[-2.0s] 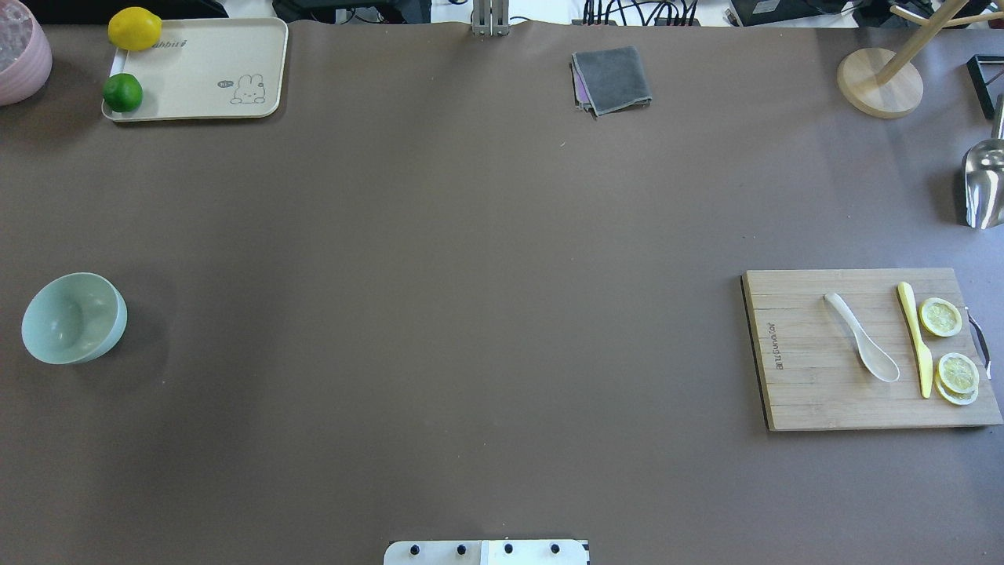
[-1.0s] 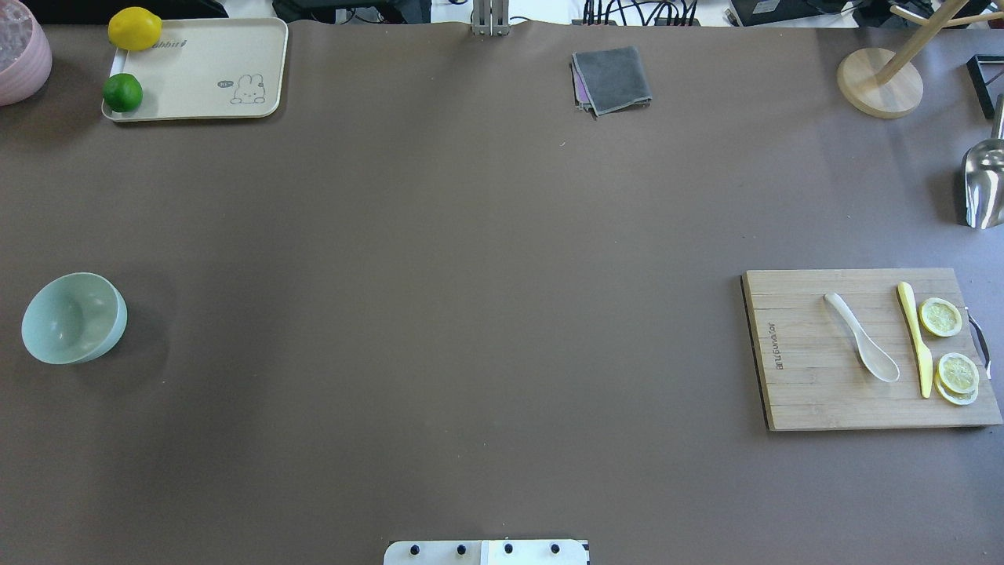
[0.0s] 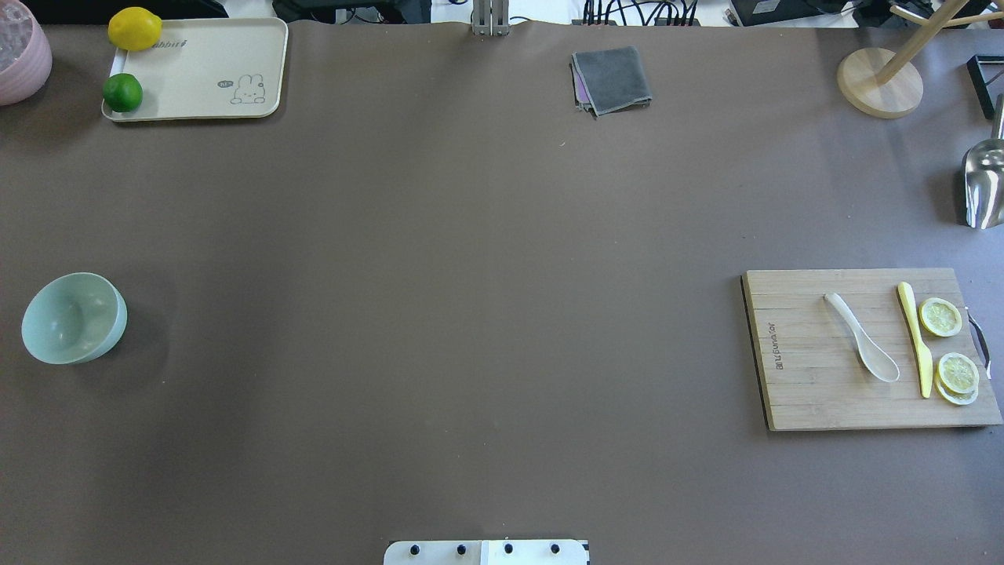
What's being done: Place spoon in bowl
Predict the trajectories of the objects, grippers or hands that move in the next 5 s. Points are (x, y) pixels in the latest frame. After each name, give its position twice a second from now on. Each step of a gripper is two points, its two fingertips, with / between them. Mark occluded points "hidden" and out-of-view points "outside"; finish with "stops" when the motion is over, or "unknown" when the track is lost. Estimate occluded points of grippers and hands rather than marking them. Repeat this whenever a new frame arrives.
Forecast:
robot's left gripper: outside outside outside outside outside outside outside outside outside/(15, 282) (12, 289)/(54, 306) (45, 303)/(62, 311)

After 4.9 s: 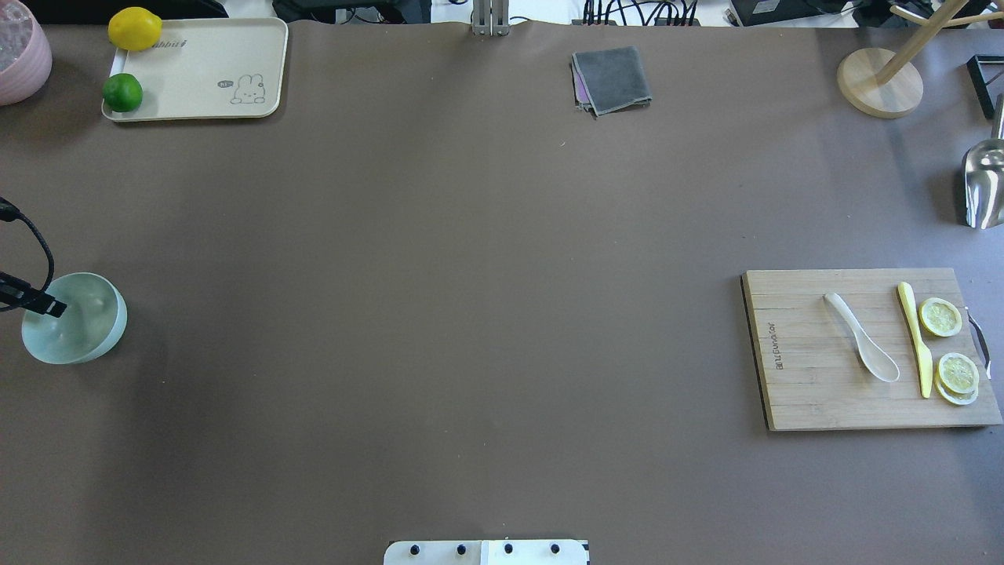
light green bowl: (74, 319) (106, 307) (208, 265) (381, 288) (458, 309) (483, 327) (505, 345) stops
white ceramic spoon: (866, 341) (866, 341) (866, 341) (866, 341) (866, 341) (866, 341) (866, 341) (866, 341) (862, 337) (811, 309) (708, 305)
robot's left gripper: (37, 301)/(64, 313) (66, 296)/(68, 297) (174, 264)/(177, 264) (360, 284)/(362, 284) (436, 327)/(438, 327) (454, 341)/(456, 341) (461, 351)/(464, 350) (464, 353)/(467, 353) (463, 351)/(468, 350) (436, 347)/(478, 343) (352, 327)/(413, 327)
robot's right gripper: outside outside (965, 260)/outside (862, 289)/(916, 284) (831, 319)/(880, 308) (823, 333)/(868, 319) (824, 332)/(862, 314) (839, 330)/(857, 321) (848, 330)/(857, 326) (814, 304)/(823, 300) (698, 280)/(709, 279)

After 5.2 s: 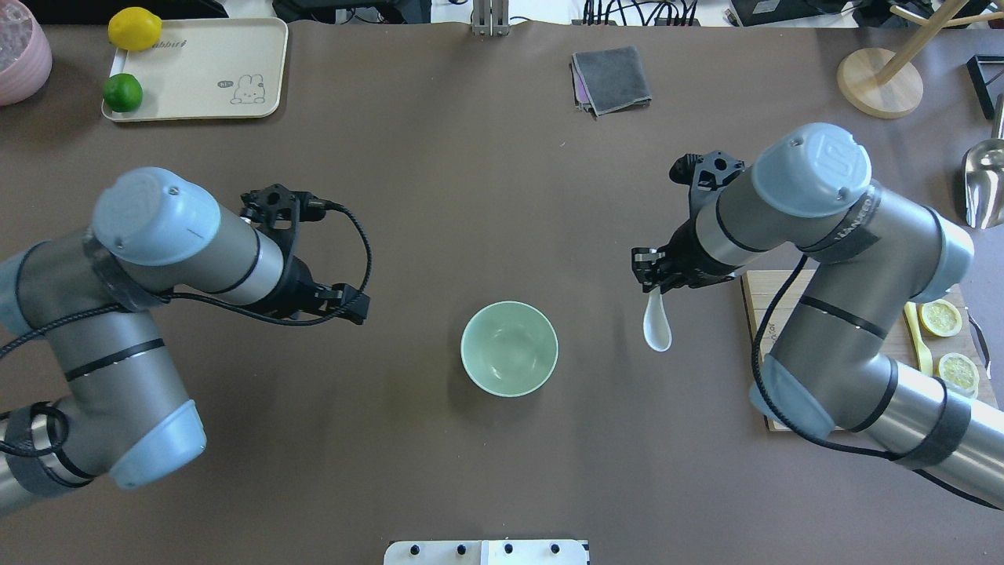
white ceramic spoon: (656, 312) (562, 333) (534, 338) (520, 340) stops
robot's left gripper: (307, 313)/(366, 318) (200, 281)/(256, 295) (188, 275)/(243, 291) (186, 271)/(240, 286) (138, 249)/(191, 267) (4, 233)/(56, 258) outside outside stops
robot's right gripper: (651, 286)/(661, 286) (561, 306)/(572, 310) (531, 315)/(542, 320) (523, 299)/(563, 316) (609, 266)/(668, 283) (775, 265)/(840, 267) (910, 271)/(977, 261) outside outside outside outside

